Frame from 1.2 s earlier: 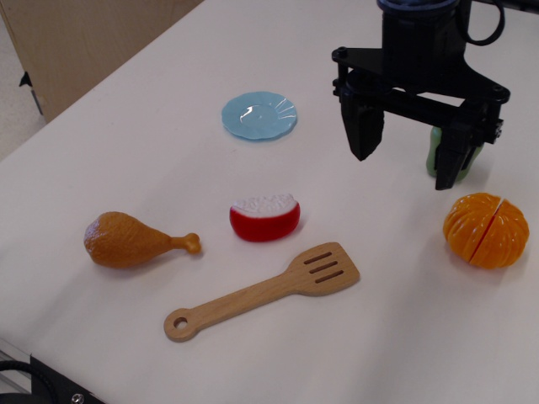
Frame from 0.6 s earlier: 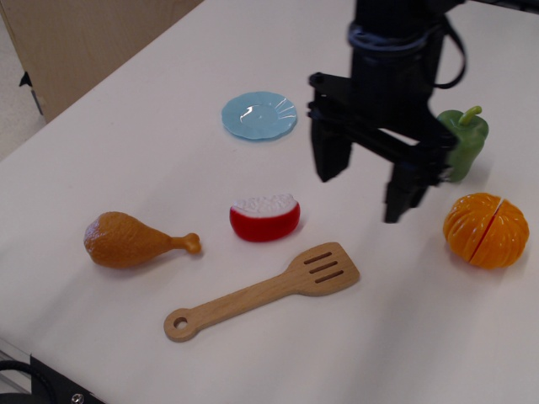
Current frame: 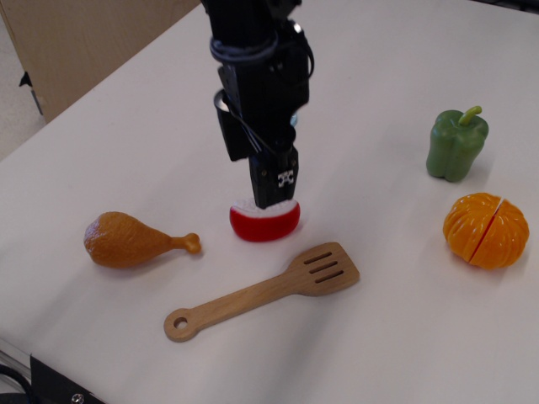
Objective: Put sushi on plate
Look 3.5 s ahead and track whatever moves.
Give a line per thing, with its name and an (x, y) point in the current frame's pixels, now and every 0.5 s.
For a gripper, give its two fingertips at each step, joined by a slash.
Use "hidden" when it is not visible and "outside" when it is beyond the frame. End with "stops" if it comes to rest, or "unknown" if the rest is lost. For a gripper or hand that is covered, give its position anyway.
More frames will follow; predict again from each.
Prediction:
red and white sushi: (264, 218) (265, 218) (267, 218) (268, 203) (263, 131) (259, 105) (256, 111) (245, 117)
black robot gripper: (236, 160)/(265, 207) (252, 186)/(270, 232) (252, 202)/(265, 241) (251, 202)/(264, 232) (246, 133)/(275, 155) (241, 110)/(277, 126) (237, 117)/(273, 129) (226, 124)/(259, 135)

